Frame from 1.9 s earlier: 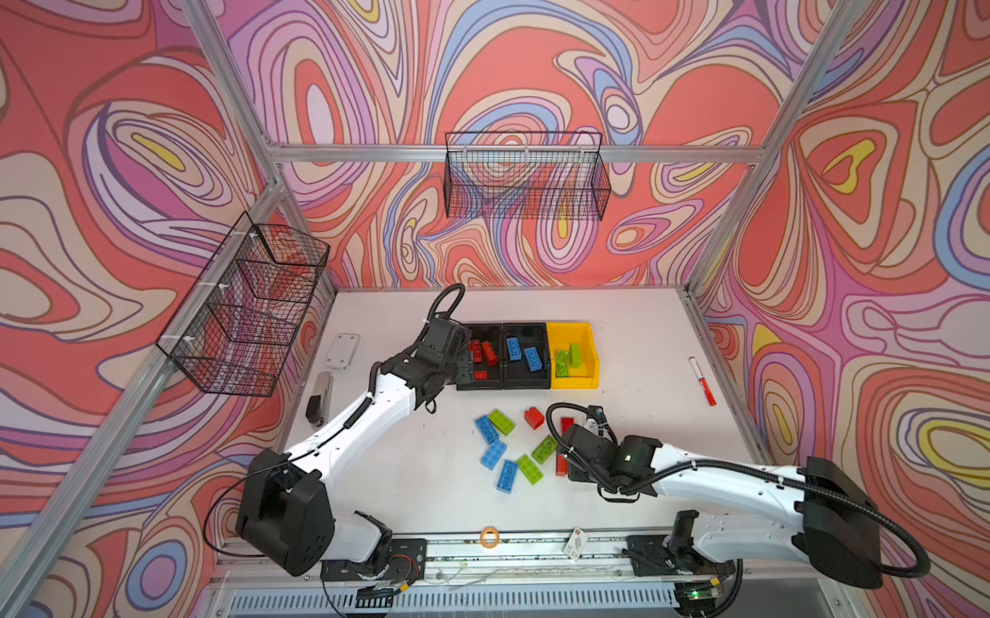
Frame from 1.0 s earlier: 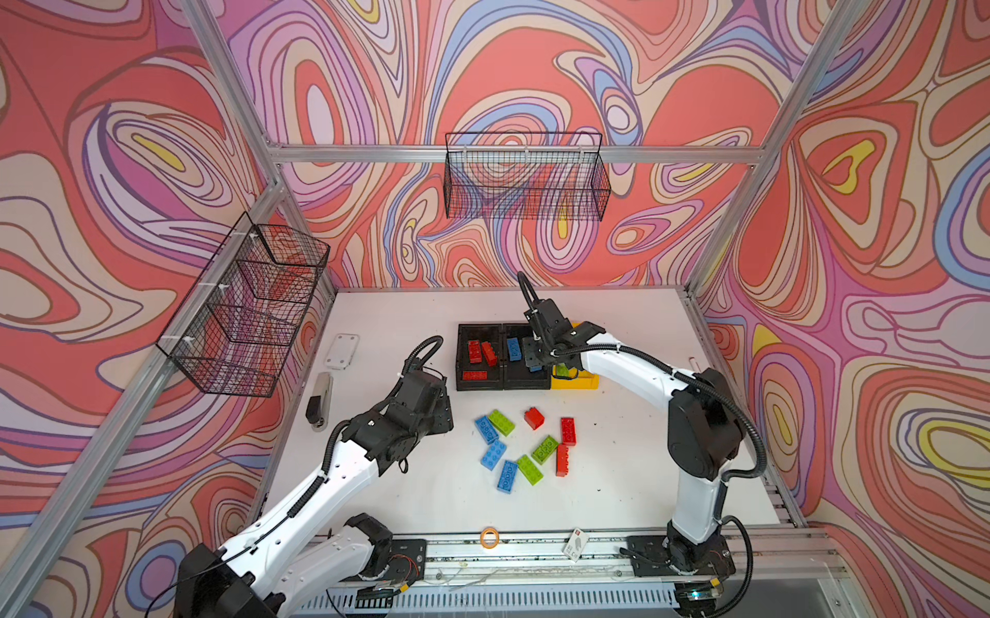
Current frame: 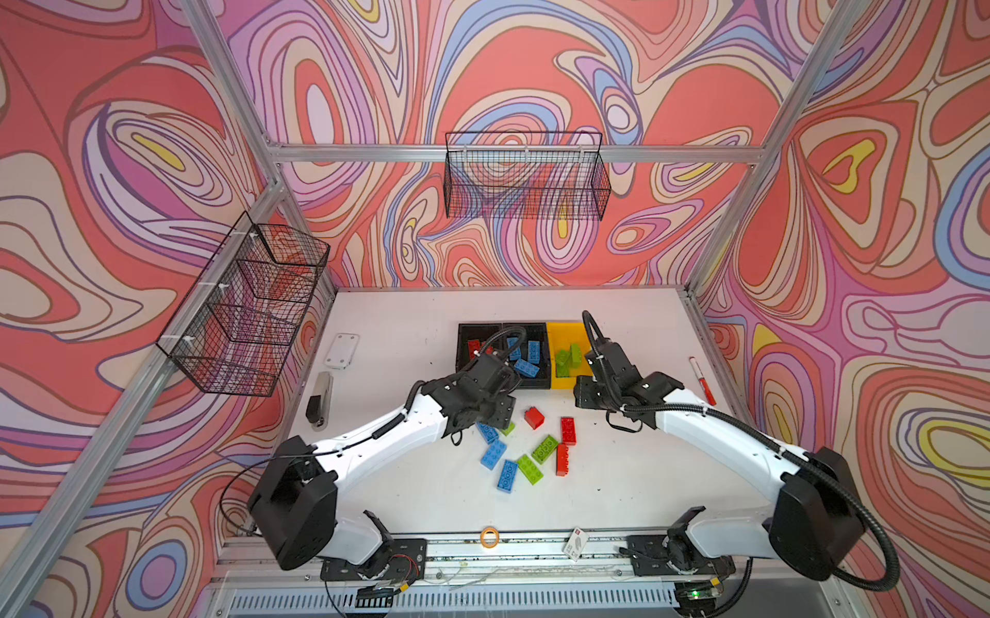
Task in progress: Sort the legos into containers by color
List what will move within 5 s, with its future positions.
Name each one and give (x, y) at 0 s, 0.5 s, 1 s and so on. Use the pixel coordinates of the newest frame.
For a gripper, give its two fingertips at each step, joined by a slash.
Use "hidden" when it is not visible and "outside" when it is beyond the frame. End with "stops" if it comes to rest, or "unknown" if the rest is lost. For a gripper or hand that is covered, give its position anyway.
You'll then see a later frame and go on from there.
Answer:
short red lego brick: (534, 417) hidden hidden hidden hidden (473, 366) stops
green lego brick: (544, 450) (544, 450) (544, 450) (544, 450) (544, 450) hidden hidden hidden (544, 450) (542, 448) (580, 385)
left gripper: (495, 428)/(510, 417) (523, 426)/(541, 416) (529, 425)/(547, 413) (529, 424)/(544, 413) (491, 384)/(506, 379) (467, 361)/(485, 359) (460, 368)/(478, 366) (451, 382)/(469, 379) (443, 395)/(460, 392) (440, 401)/(457, 398) (448, 418)/(465, 415)
right gripper: (575, 403)/(592, 400) (608, 419)/(623, 415) (617, 429)/(631, 424) (613, 433)/(628, 429) (584, 443)/(600, 440) (549, 456)/(567, 459) (535, 457)/(554, 464) (535, 449)/(554, 458) (534, 443)/(552, 452) (533, 442)/(549, 449) (572, 380)/(586, 386)

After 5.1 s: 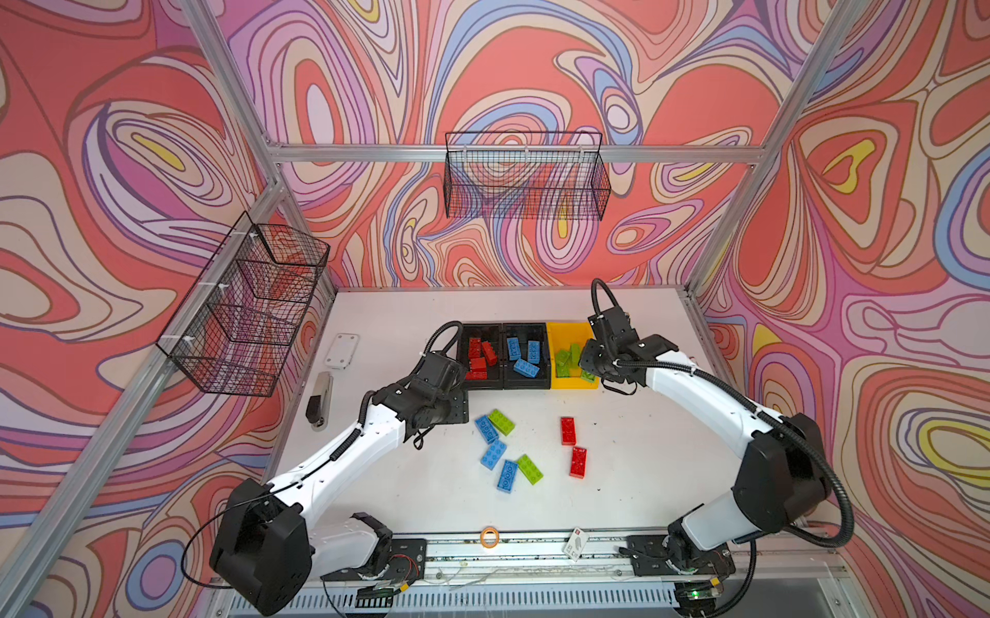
blue lego brick: (486, 430) (486, 430) (486, 430) (486, 430) (486, 430) hidden hidden hidden (518, 371) stops
left gripper: (450, 422)/(467, 419) (467, 433)/(484, 426) (477, 434)/(494, 425) (479, 434)/(496, 426) (480, 434)/(497, 426) (480, 436)/(493, 428) (484, 413)/(498, 406) (517, 365)/(531, 366) (507, 362)/(524, 362) (434, 386)/(451, 382) (419, 416)/(436, 409)
right gripper: (582, 365)/(596, 371) (569, 351)/(586, 354) (578, 344)/(595, 347) (597, 353)/(612, 357) (603, 360)/(619, 364) (606, 360)/(622, 365) (606, 372)/(622, 376) (595, 405)/(612, 409) (571, 430)/(588, 431) (508, 441)/(525, 434) (490, 433)/(507, 420)

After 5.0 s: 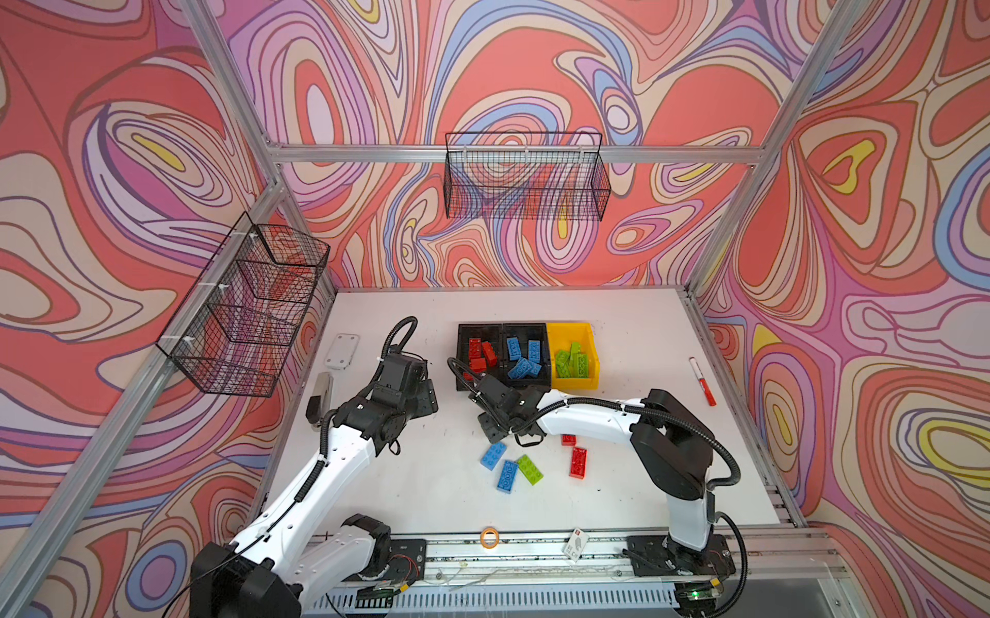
green lego brick: hidden hidden hidden hidden (518, 413) hidden (571, 363) stops
left gripper: (419, 416)/(436, 409) (422, 416)/(439, 409) (422, 416)/(439, 409) (425, 414)/(442, 408) (428, 412)/(445, 407) (447, 424)/(464, 423) (468, 448)/(485, 450) (480, 455)/(497, 461) (485, 455)/(501, 463) (491, 452)/(505, 459) (501, 433)/(515, 439)
right gripper: (490, 433)/(507, 420) (492, 431)/(507, 419) (495, 430)/(506, 419) (501, 428)/(511, 418) (510, 425)/(521, 414) (543, 388)/(556, 382) (562, 355)/(579, 355) (570, 355)/(587, 355) (585, 373)/(602, 373) (595, 391)/(612, 393) (598, 413)/(615, 415)

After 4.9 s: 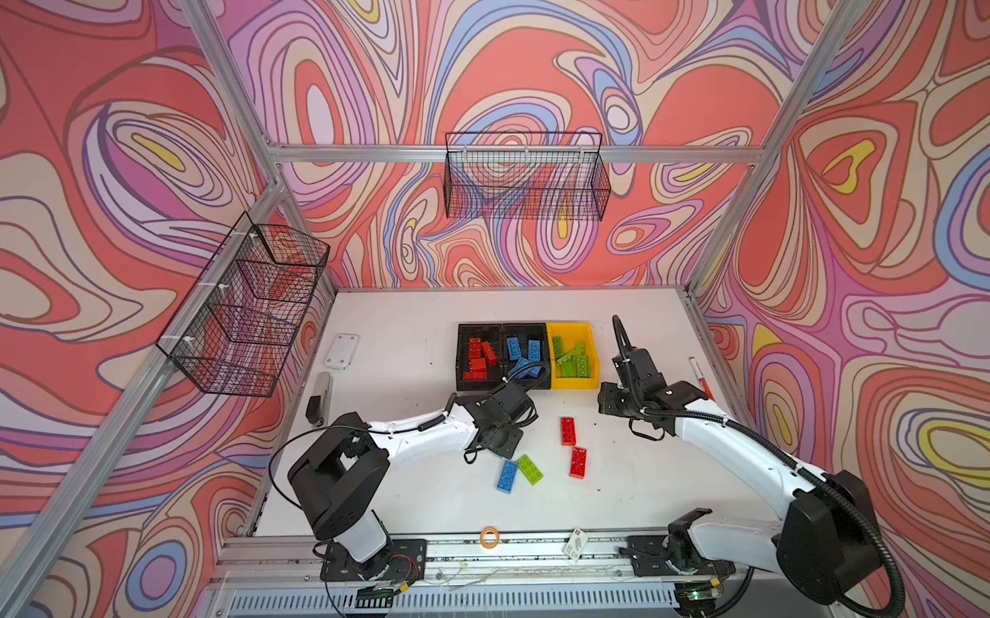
red lego brick: (568, 431) (568, 431) (568, 431) hidden (568, 431) hidden hidden (484, 357) stops
left gripper: (498, 443)/(512, 450) (513, 391)/(527, 396) (512, 365)/(527, 368) (489, 378)/(505, 379) (469, 402)/(486, 403) (450, 428)/(467, 430) (459, 455)/(476, 458) (489, 475)/(508, 480) (499, 480)/(518, 486) (501, 480)/(516, 485) (504, 441)/(518, 446)
right gripper: (599, 411)/(616, 413) (595, 424)/(612, 426) (584, 433)/(602, 435) (564, 436)/(582, 435) (560, 433)/(575, 431) (523, 382)/(537, 380) (491, 361)/(505, 361) (527, 356)/(544, 356) (558, 362)/(575, 362) (570, 379)/(587, 379) (586, 409)/(603, 410)

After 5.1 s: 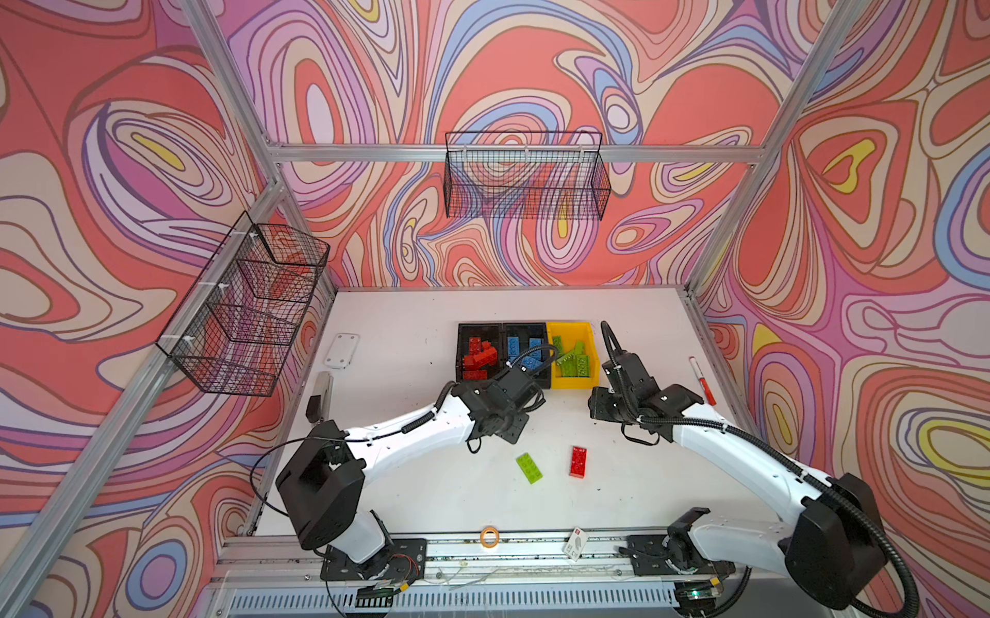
green lego brick: (529, 468) (529, 468) (529, 468) hidden hidden hidden hidden (569, 368) stops
left gripper: (504, 431)/(518, 436) (518, 363)/(532, 366) (476, 369)/(492, 371) (441, 394)/(458, 396) (436, 403)/(453, 403) (438, 403)/(455, 403) (439, 406)/(456, 406) (483, 431)/(500, 433) (552, 454)/(569, 459) (572, 465)/(591, 470) (571, 463)/(586, 468)
right gripper: (589, 416)/(606, 417) (574, 437)/(591, 437) (544, 466)/(561, 460) (523, 477)/(540, 467) (524, 476)/(537, 467) (524, 471)/(537, 462) (559, 389)/(573, 385) (557, 363)/(574, 361) (606, 352)/(622, 357) (619, 375)/(634, 380) (625, 382)/(640, 386)

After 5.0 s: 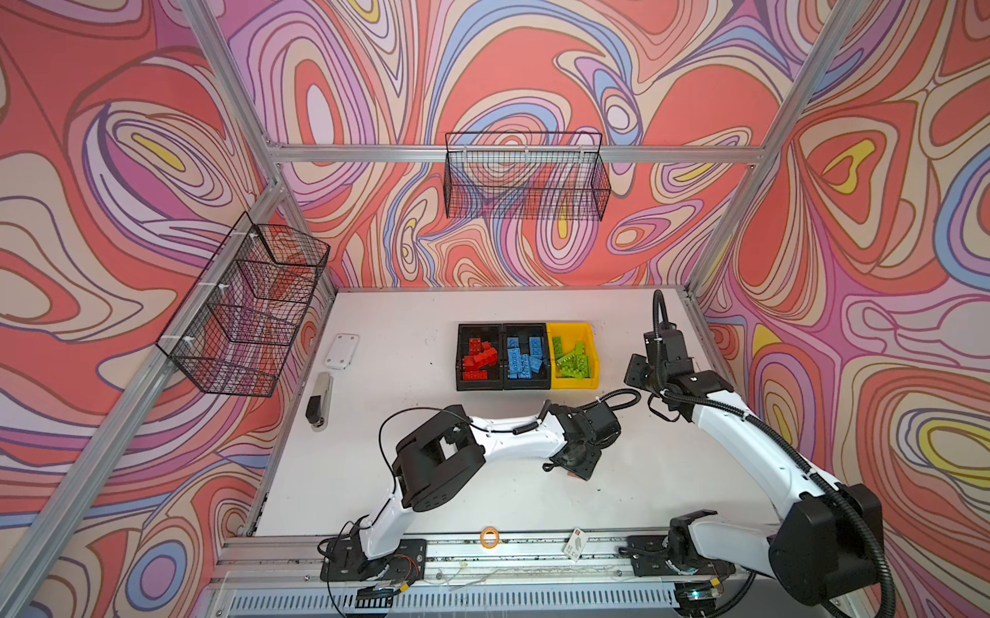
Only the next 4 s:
red lego brick: (579, 462) hidden hidden (486, 365) stops
left gripper: (571, 463)/(586, 468) (546, 442)/(560, 446) (483, 369)/(497, 368) (469, 358)/(487, 357) (396, 361)/(411, 359) (374, 381)/(399, 367) (368, 380)/(398, 360) (367, 381)/(404, 366) (364, 384)/(408, 373)
right gripper: (625, 382)/(640, 386) (621, 393)/(636, 396) (616, 402)/(632, 406) (618, 403)/(634, 408) (630, 407)/(646, 403) (646, 385)/(672, 376) (646, 367)/(677, 358) (636, 362)/(669, 352) (628, 360)/(665, 349)

